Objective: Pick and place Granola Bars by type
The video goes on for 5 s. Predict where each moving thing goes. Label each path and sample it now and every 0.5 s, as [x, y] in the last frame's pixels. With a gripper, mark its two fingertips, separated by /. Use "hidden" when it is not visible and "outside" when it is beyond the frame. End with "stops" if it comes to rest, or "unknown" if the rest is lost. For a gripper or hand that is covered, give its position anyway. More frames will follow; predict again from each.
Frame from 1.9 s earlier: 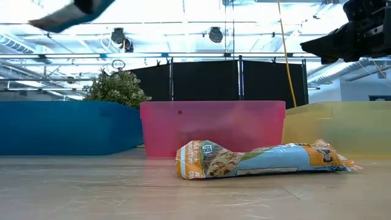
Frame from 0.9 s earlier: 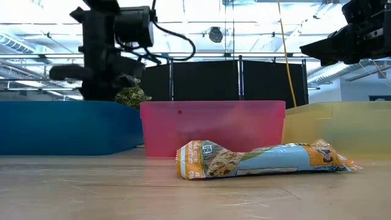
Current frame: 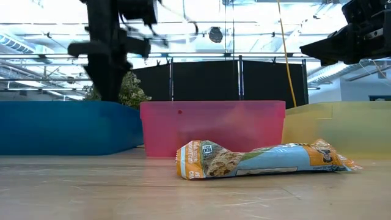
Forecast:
blue and orange granola bar: [264, 160] [264, 160] [264, 160] [264, 160] [264, 160] [264, 160] [264, 160] [264, 160] [264, 160] [242, 109] hidden
robot's left gripper: [110, 106]/[101, 106] outside [110, 6]/[110, 6] [90, 13]/[90, 13] [93, 33]/[92, 32] [93, 34]/[91, 34] [91, 43]/[90, 43] [90, 52]/[86, 50] stops
robot's right gripper: [297, 50]/[297, 50] [297, 50]/[297, 50] [296, 48]/[296, 48] [295, 50]/[295, 50] [292, 32]/[292, 32] [245, 18]/[245, 18] [239, 18]/[215, 34] [276, 128]/[230, 121] [299, 177]/[254, 158] [277, 162]/[264, 158] [188, 7]/[189, 10]

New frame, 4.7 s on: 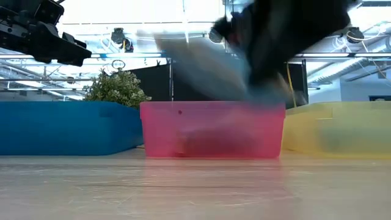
robot's left gripper: [89, 55]/[84, 54] [89, 53]/[85, 52] [89, 54]/[85, 53] [88, 56]/[84, 55] [92, 51]/[88, 50] [88, 13]/[88, 13] outside [81, 24]/[81, 24] [76, 23]/[76, 23] [79, 29]/[79, 29] [85, 34]/[83, 33]
robot's right gripper: [242, 97]/[235, 98] [206, 54]/[206, 55] [219, 129]/[218, 128] [212, 130]/[211, 129] [212, 97]/[211, 98] [247, 31]/[247, 31] [285, 28]/[285, 28] [291, 39]/[291, 39] [292, 49]/[292, 49] [293, 52]/[293, 52] [293, 47]/[293, 47]

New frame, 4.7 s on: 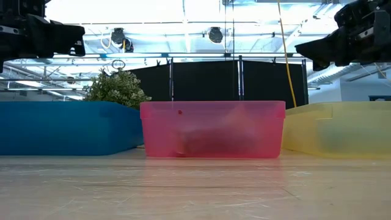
robot's left gripper: [80, 30]/[80, 30] [85, 34]/[84, 34] stops
robot's right gripper: [293, 54]/[293, 54] [293, 45]/[293, 45] stops

